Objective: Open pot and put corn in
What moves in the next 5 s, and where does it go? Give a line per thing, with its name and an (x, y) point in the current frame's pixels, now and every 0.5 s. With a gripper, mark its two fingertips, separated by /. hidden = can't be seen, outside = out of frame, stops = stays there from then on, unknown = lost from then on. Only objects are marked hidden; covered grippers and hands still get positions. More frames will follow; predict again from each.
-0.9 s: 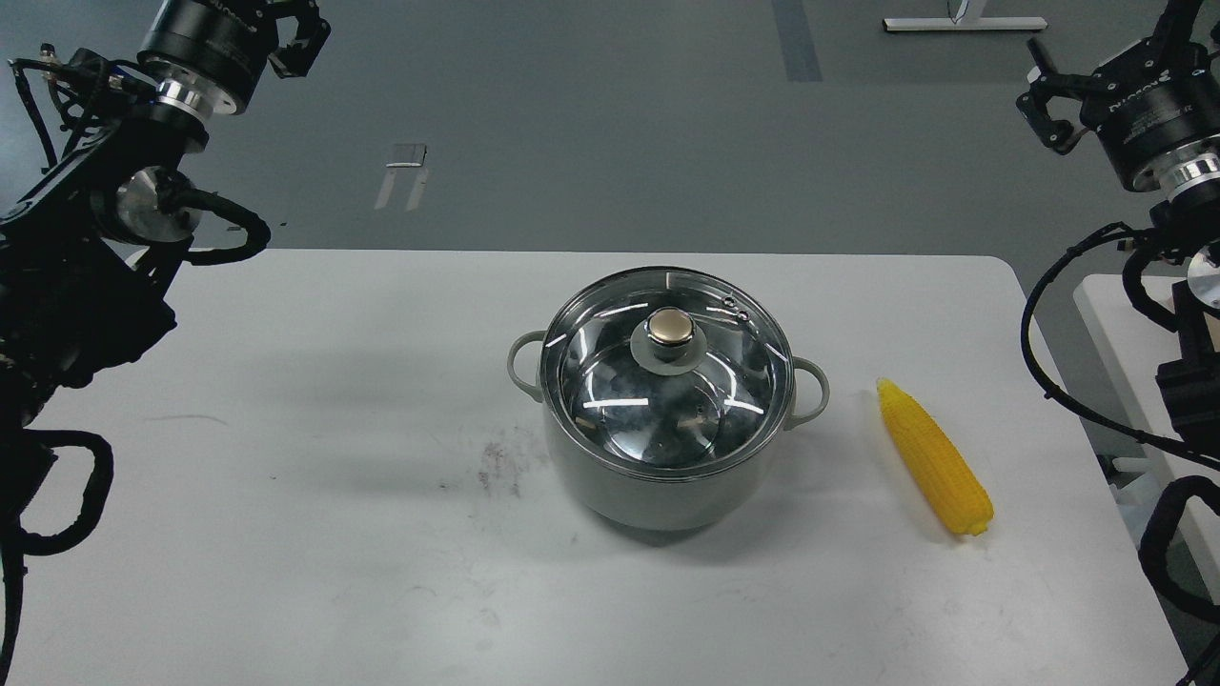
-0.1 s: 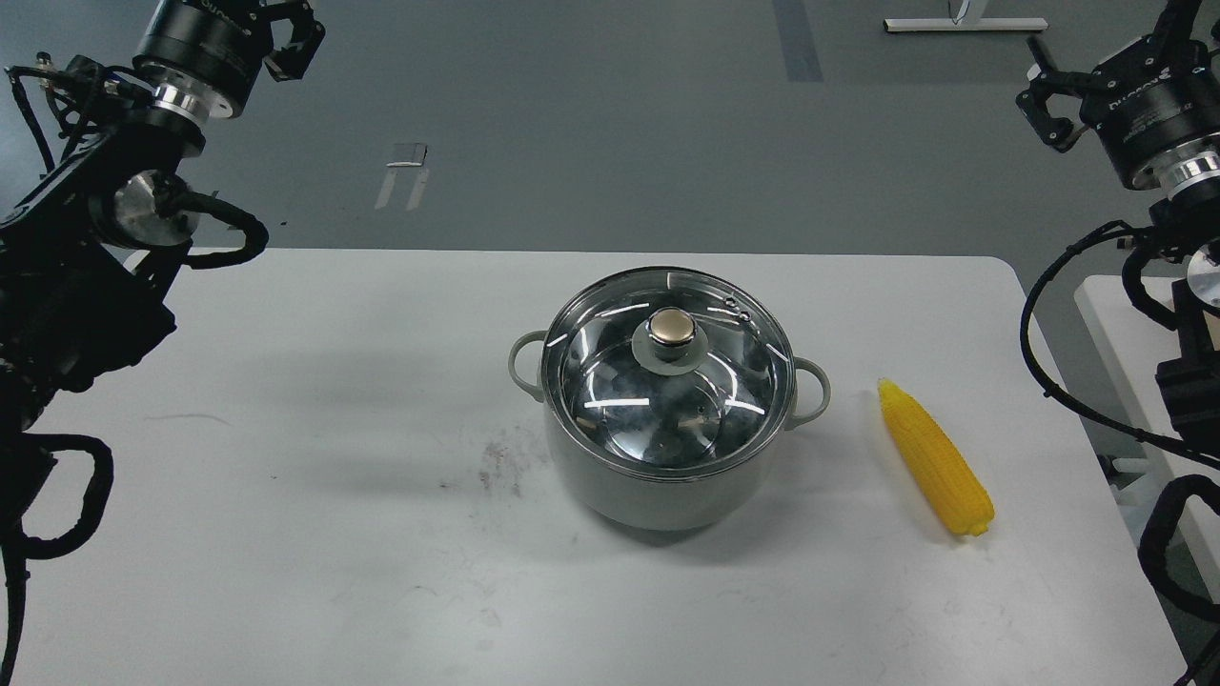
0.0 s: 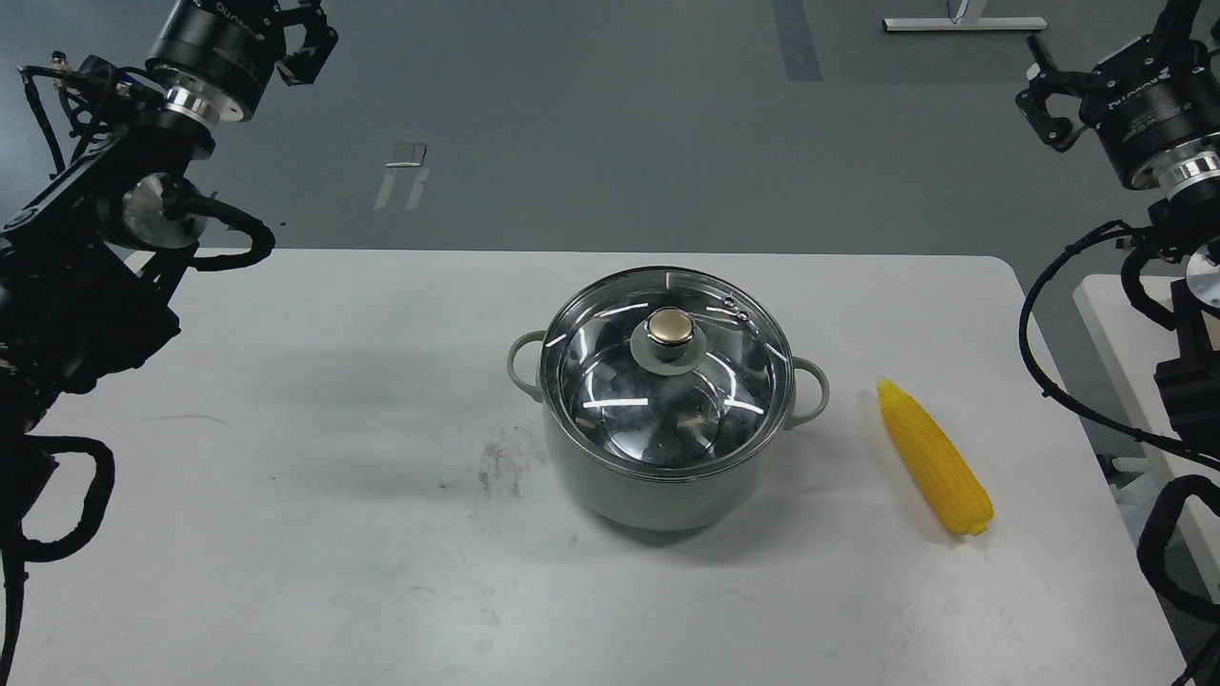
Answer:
glass pot lid with brass knob: (667, 368) (667, 368) (667, 368) (667, 367) (667, 366) (667, 364) (671, 343) (395, 252) (254, 370) (255, 415) (263, 427)
robot's left gripper: outside outside (712, 195)/(667, 146) (680, 372)/(655, 298) (693, 356)/(665, 295) (686, 343)/(674, 317) (685, 316)/(675, 294) (389, 221)/(374, 206) (257, 337)/(239, 330) (264, 397)/(237, 387) (282, 403)/(228, 383)
robot's right gripper: outside/(1042, 36) outside/(1044, 49) outside/(1064, 45) outside/(1068, 49) outside/(1069, 54) outside/(1077, 61) outside/(1081, 69) (1199, 14)/(1084, 85) stops

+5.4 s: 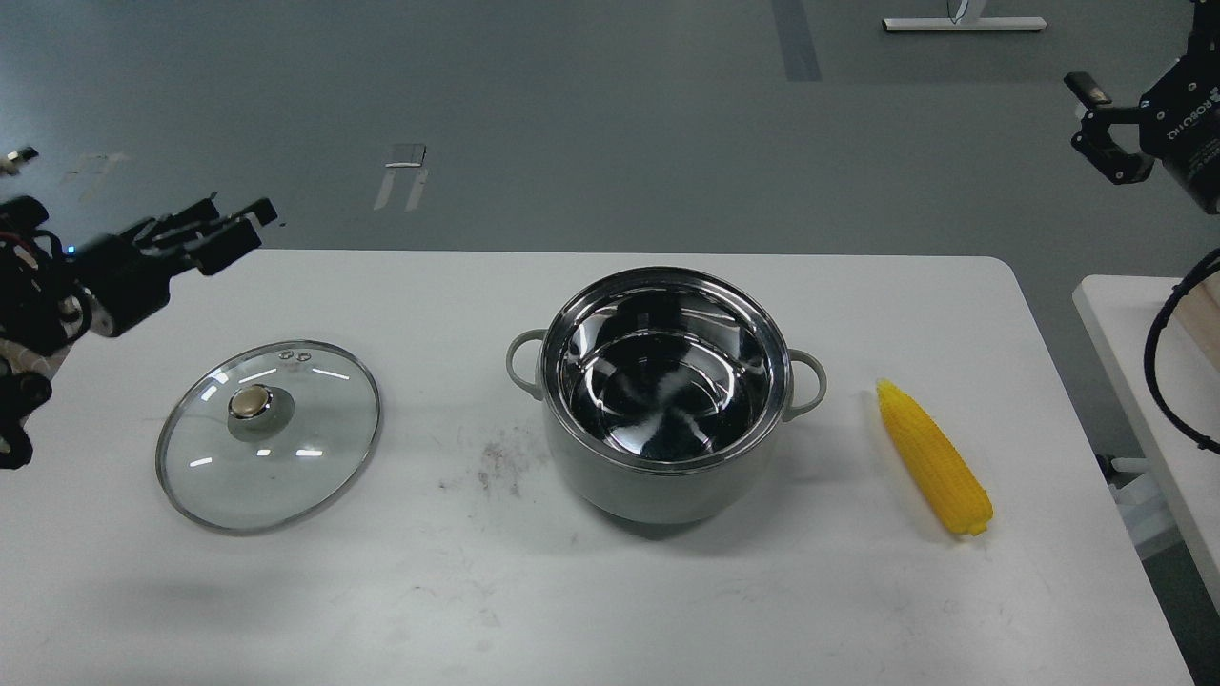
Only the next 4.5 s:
yellow corn cob: (936, 457) (936, 457) (936, 457) (936, 457) (897, 370) (831, 224) (716, 280) (663, 371) (650, 398) (650, 398)
robot's left gripper: (267, 206)/(215, 209) outside outside outside outside outside outside outside outside outside
robot's right gripper: outside/(1078, 76) (1059, 77)/(1088, 140) (912, 312)/(983, 312) (888, 436)/(949, 432) (916, 435)/(916, 435) (876, 178)/(876, 178) (662, 306)/(665, 306) (625, 344)/(687, 327) (643, 217)/(714, 209) outside

